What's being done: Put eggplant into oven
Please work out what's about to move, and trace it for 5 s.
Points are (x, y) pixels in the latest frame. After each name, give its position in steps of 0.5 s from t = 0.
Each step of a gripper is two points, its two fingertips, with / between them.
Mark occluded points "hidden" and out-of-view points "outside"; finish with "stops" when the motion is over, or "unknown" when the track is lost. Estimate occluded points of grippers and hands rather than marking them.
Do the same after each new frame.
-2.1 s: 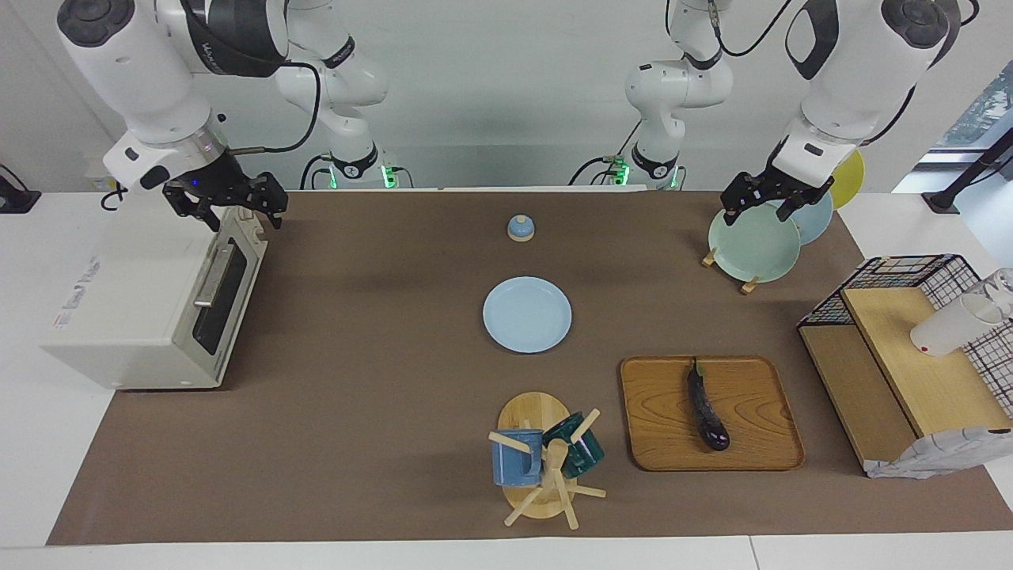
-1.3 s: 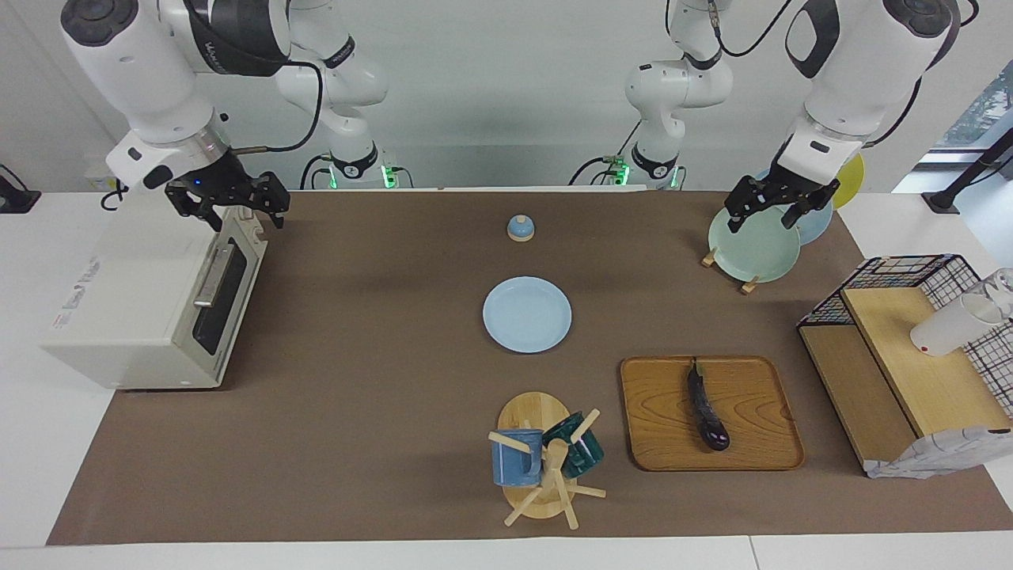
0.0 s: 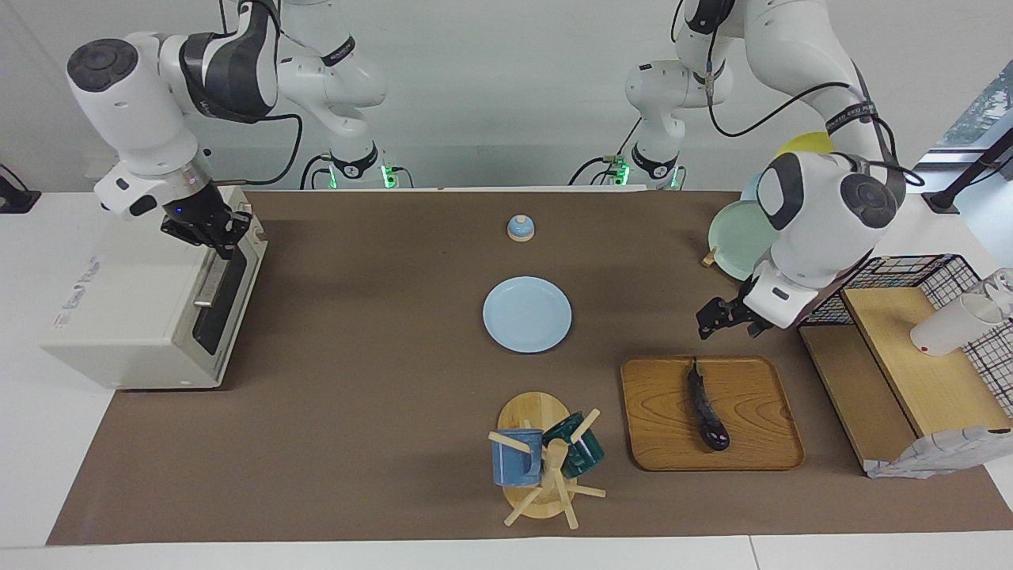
dark purple eggplant: (707, 409) (707, 409) (707, 409) (707, 409) (709, 410) (688, 387) (630, 324) (560, 304) (528, 314) (523, 318) (516, 317)
oven door with glass window: (225, 296) (225, 296) (226, 298) (239, 306) (264, 318) (274, 320) stops
robot's left gripper: (707, 336)/(752, 334) (683, 387)/(726, 387) (682, 393)/(725, 396) (679, 393)/(718, 397) (689, 396)/(707, 398) (692, 384)/(705, 386) (633, 305)/(646, 306) (537, 289)/(550, 290) (516, 307)/(528, 308) (514, 309)/(527, 310) (519, 299)/(558, 303)
robot's right gripper: (227, 256)/(227, 256) (220, 268)/(220, 268) (223, 269)/(224, 269) (265, 280)/(266, 280) (312, 312)/(312, 312) (321, 321)/(322, 321) (338, 317)/(341, 317) (324, 312)/(361, 309) (327, 307)/(372, 301) (326, 306)/(372, 301) (343, 303)/(388, 297)

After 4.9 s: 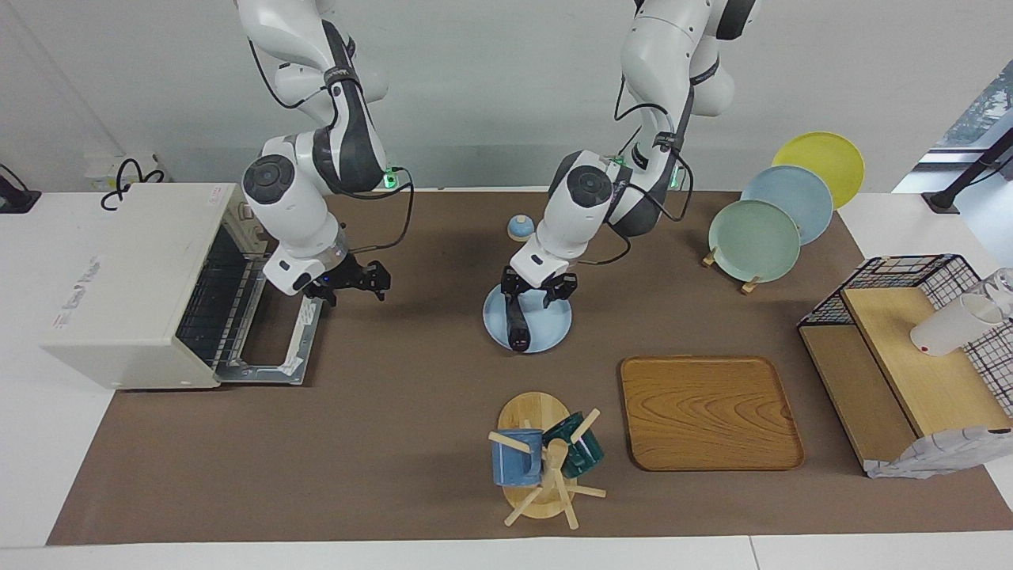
dark purple eggplant: (516, 317) (516, 317) (516, 317) (511, 320) (506, 323) (497, 325) (439, 315) (306, 305) (236, 304) (220, 302) (226, 297)
light blue plate: (527, 314) (527, 314) (527, 314) (523, 316) (518, 319) (509, 320) (452, 312) (323, 302) (254, 301) (237, 300) (230, 299)
robot's left gripper: (512, 304)/(543, 307) (603, 297)/(648, 299) (700, 291)/(749, 290) (716, 230)/(766, 228) (715, 228)/(765, 226) (715, 224)/(765, 222) (727, 213)/(780, 211) (729, 222)/(780, 219) stops
robot's right gripper: (336, 304)/(380, 299) (418, 294)/(463, 284) (524, 317)/(567, 310) (549, 318)/(588, 310) (559, 314)/(572, 310) (550, 313)/(551, 313) (498, 308)/(499, 308) (368, 296)/(369, 296) (300, 294)/(301, 294) (278, 290)/(279, 290) (267, 289)/(283, 287)

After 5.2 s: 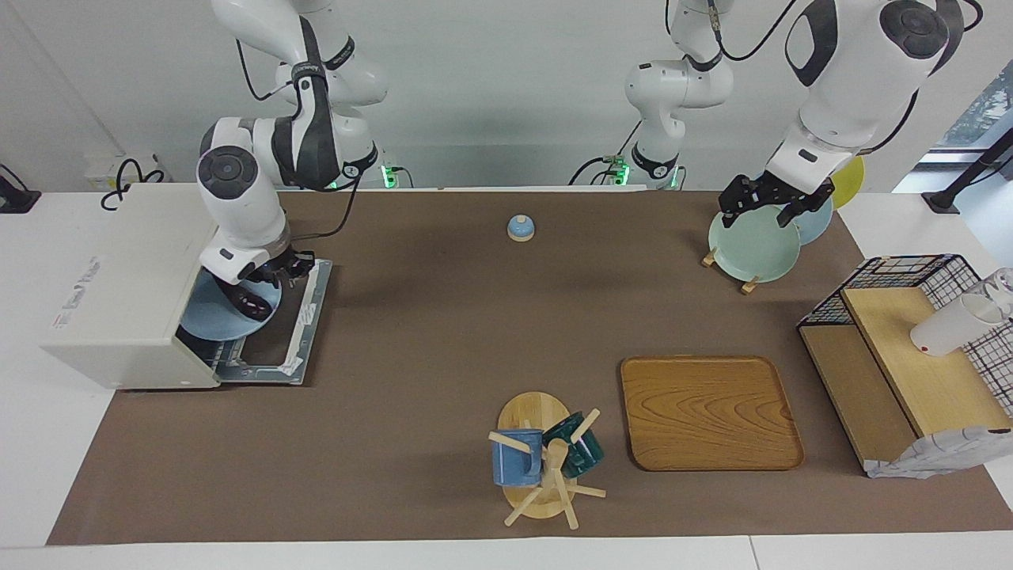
dark purple eggplant: (237, 295) (232, 297) (231, 298) (234, 296) (221, 297) (203, 295) hidden hidden hidden hidden hidden
light blue plate: (230, 299) (230, 299) (230, 299) (230, 299) (225, 298) (204, 295) (185, 296) stops
oven door with glass window: (275, 320) (275, 320) (275, 320) (275, 320) (270, 318) (246, 308) (228, 298) stops
robot's right gripper: (276, 286)/(290, 284) (343, 309)/(344, 309) (333, 315)/(333, 315) (327, 317)/(328, 317) (319, 314)/(320, 314) (267, 293)/(268, 293) (227, 269)/(227, 269) (224, 239)/(242, 237) (205, 236)/(263, 229) stops

